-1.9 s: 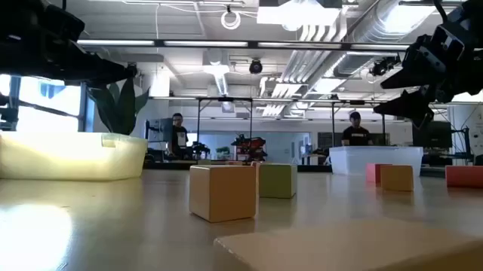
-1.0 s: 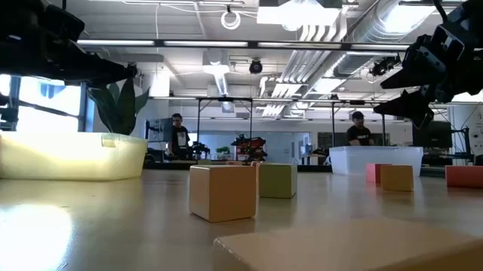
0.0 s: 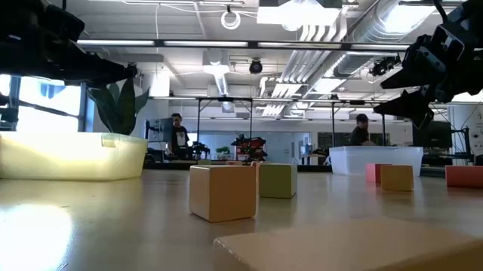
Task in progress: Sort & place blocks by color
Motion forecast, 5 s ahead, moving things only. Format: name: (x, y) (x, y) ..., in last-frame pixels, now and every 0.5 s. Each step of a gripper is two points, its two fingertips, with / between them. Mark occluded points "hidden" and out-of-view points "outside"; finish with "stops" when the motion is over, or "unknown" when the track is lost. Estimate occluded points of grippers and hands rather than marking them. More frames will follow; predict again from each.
robot's left gripper: (135, 75)/(128, 73) (135, 75)/(128, 73) (135, 75)/(128, 73) (135, 75)/(128, 73) (135, 75)/(128, 73) (136, 69)/(128, 66) (136, 68)/(129, 65) (133, 33)/(126, 20) outside outside (195, 11)/(186, 6)

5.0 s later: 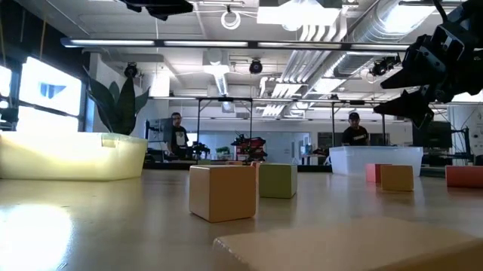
flat red block: hidden hidden hidden hidden hidden hidden hidden (207, 184) (195, 146) (166, 95) (123, 109)
robot's left gripper: (195, 11)/(186, 6) (206, 41)/(190, 41) (210, 107)/(187, 112) (222, 149)/(199, 158) (231, 157)/(207, 166) (227, 174)/(202, 184) (229, 181)/(206, 191) (219, 185)/(207, 190) (213, 159)/(204, 161) (180, 94)/(174, 94) (128, 109)/(125, 110)

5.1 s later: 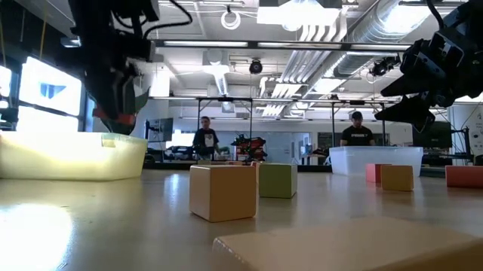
robot's left gripper: (122, 118)/(119, 120) (113, 137)/(110, 139) (115, 136)/(108, 139) (131, 119)/(131, 119) (180, 87)/(189, 78) (202, 70)/(210, 56) (202, 69)/(210, 57) stops
robot's right gripper: (380, 99)/(376, 119) (380, 99)/(376, 119) (380, 99)/(376, 119) (380, 99)/(376, 119) (378, 97)/(377, 120) (371, 65)/(368, 94) (388, 15)/(383, 49) (414, 25)/(422, 61) outside outside outside

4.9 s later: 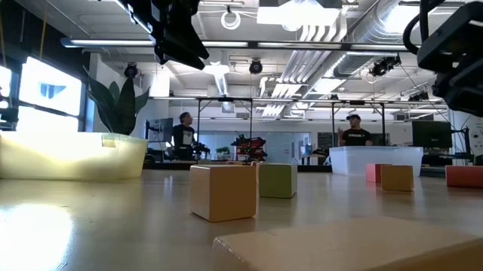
green cube: hidden hidden hidden (395, 132) (331, 107) (341, 96) (363, 129) (376, 142) hidden hidden hidden
robot's left gripper: (204, 68)/(208, 60) (205, 66)/(209, 59) (214, 56)/(219, 46) (219, 50)/(221, 45) (229, 64)/(231, 62) (229, 69)/(233, 67) (235, 73)/(239, 61) (238, 63)/(240, 47) (232, 60)/(229, 46) (223, 62)/(219, 43) (224, 34)/(200, 18)
robot's right gripper: outside outside outside (371, 127)/(385, 137) (323, 101)/(331, 108) (337, 92)/(343, 95) (357, 125)/(364, 126) (366, 145)/(375, 144) (358, 145)/(376, 145) (338, 112)/(355, 119) (297, 53)/(308, 71)

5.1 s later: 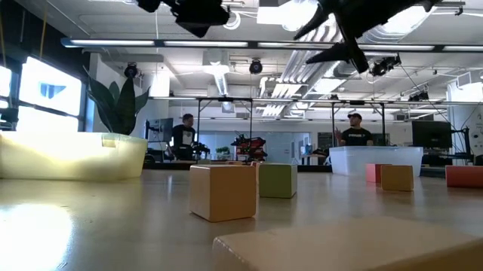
orange cube: (223, 193) (223, 193) (223, 193) (223, 193) (223, 193) (216, 187) (164, 151) (50, 78) hidden hidden hidden
robot's left gripper: (231, 36)/(204, 20) (238, 96)/(198, 91) (256, 135)/(211, 140) (254, 179)/(205, 189) (256, 191)/(207, 204) (241, 200)/(221, 206) (188, 153)/(171, 154) (88, 65)/(67, 59) outside outside outside
robot's right gripper: (294, 42)/(304, 61) (294, 32)/(304, 53) (294, 33)/(305, 54) (295, 36)/(306, 57) (295, 36)/(306, 57) (295, 37)/(306, 57) (296, 39)/(307, 59) (298, 43)/(309, 63) (306, 59)/(319, 77) (308, 60)/(320, 79) (328, 69)/(343, 91)

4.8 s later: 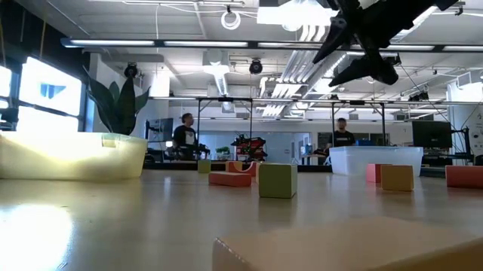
flat green block: hidden hidden hidden hidden hidden hidden hidden hidden (367, 97) (365, 100) (361, 105)
robot's left gripper: outside outside outside (18, 51)/outside (24, 52)/outside (24, 52)/outside (29, 53)/outside (113, 71)/(96, 60) (175, 77)/(168, 73) (217, 69)/(216, 68) (229, 66)/(229, 64)
robot's right gripper: (314, 66)/(328, 85) (366, 75)/(386, 97) (446, 70)/(477, 94) outside outside outside outside outside (404, 109)/(404, 110) (327, 90)/(332, 90) (337, 96)/(342, 95)

